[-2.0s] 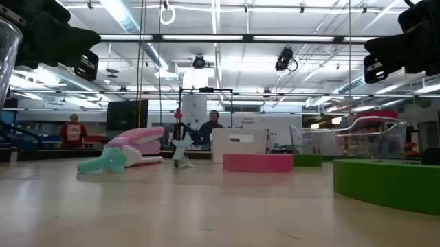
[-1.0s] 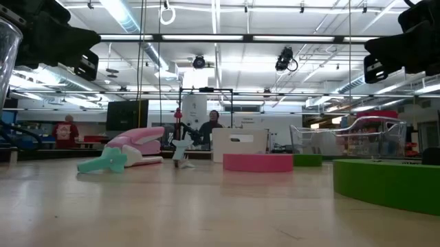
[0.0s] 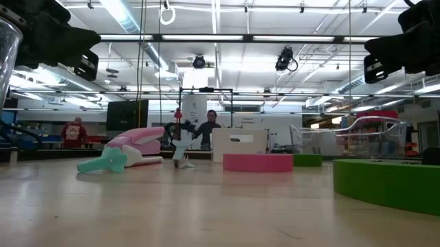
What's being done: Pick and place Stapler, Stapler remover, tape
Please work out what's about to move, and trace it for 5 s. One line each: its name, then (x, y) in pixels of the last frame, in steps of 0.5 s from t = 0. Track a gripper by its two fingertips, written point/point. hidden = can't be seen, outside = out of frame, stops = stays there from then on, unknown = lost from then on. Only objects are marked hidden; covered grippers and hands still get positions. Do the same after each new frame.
robot's left gripper: (99, 41)/(96, 39) (99, 41)/(96, 39) (99, 41)/(96, 39) (99, 41)/(96, 39) (99, 41)/(96, 39) (100, 40)/(98, 38) (110, 13)/(108, 10) outside outside outside (165, 14)/(165, 12)

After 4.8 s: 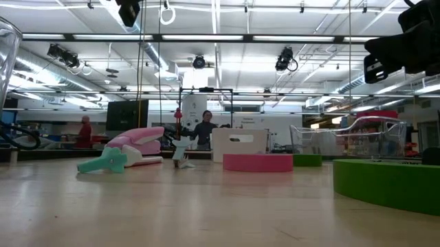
pink and white stapler: (135, 146) (135, 146) (135, 146) (135, 146) (135, 146) (135, 146) (135, 146) (135, 146) (130, 146) (133, 127) (143, 96)
robot's left gripper: outside (169, 25)/(169, 25) (174, 50)/(174, 50) (160, 91)/(167, 88) (152, 108)/(168, 102) (140, 114)/(157, 111) (136, 131)/(155, 130) (134, 145)/(155, 146) (138, 146)/(149, 146) (135, 139)/(145, 139) (157, 91)/(165, 88)

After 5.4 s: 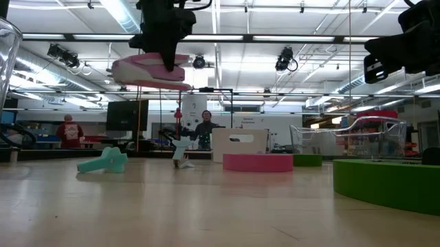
pink and white stapler: (150, 71) (133, 62) (85, 29) (38, 1) hidden hidden hidden hidden hidden hidden hidden
robot's left gripper: (161, 72)/(168, 70) (150, 65)/(155, 61) (114, 29)/(111, 19) outside outside outside outside outside outside outside outside

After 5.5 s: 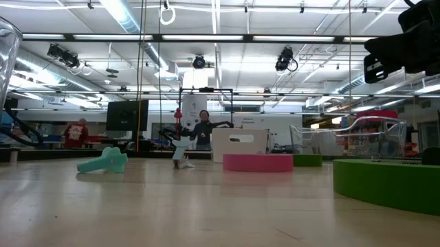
robot's left gripper: outside outside outside (101, 31)/(71, 15) (148, 39)/(142, 24) (151, 45)/(153, 33) (139, 84)/(141, 78) (128, 100)/(133, 88) (121, 118)/(126, 112) (105, 135)/(107, 133) (103, 145)/(109, 148)

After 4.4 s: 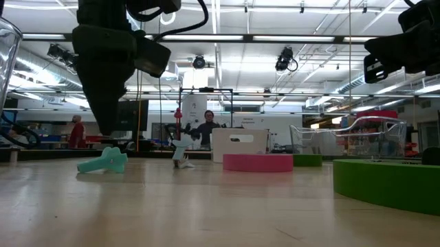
mint green staple remover: (106, 161) (106, 161) (106, 161) (106, 161) (106, 161) (103, 162) (127, 138) (186, 106) (212, 87) (221, 84) (225, 91)
robot's left gripper: (107, 134)/(108, 132) (102, 143)/(110, 145) (107, 155)/(114, 160) (104, 167)/(111, 175) (104, 168)/(109, 173) (106, 169)/(109, 171) (132, 144)/(135, 145) (191, 113)/(195, 111) (218, 89)/(222, 86) (219, 84)/(223, 82) (225, 93)/(230, 92)

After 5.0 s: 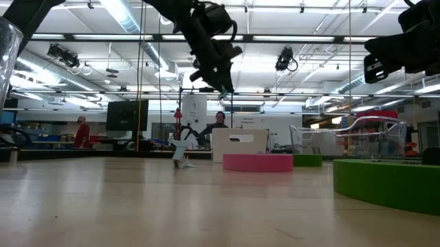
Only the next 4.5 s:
mint green staple remover: (225, 91) (228, 113) (229, 115) hidden hidden hidden hidden hidden hidden hidden
robot's left gripper: (225, 93)/(230, 92) (227, 115)/(233, 114) (228, 117)/(234, 115) (227, 117)/(239, 114) (225, 115)/(238, 112) (222, 93)/(236, 87) (223, 85)/(236, 76) (219, 75)/(236, 61) (206, 70)/(222, 56) (179, 72)/(197, 66)

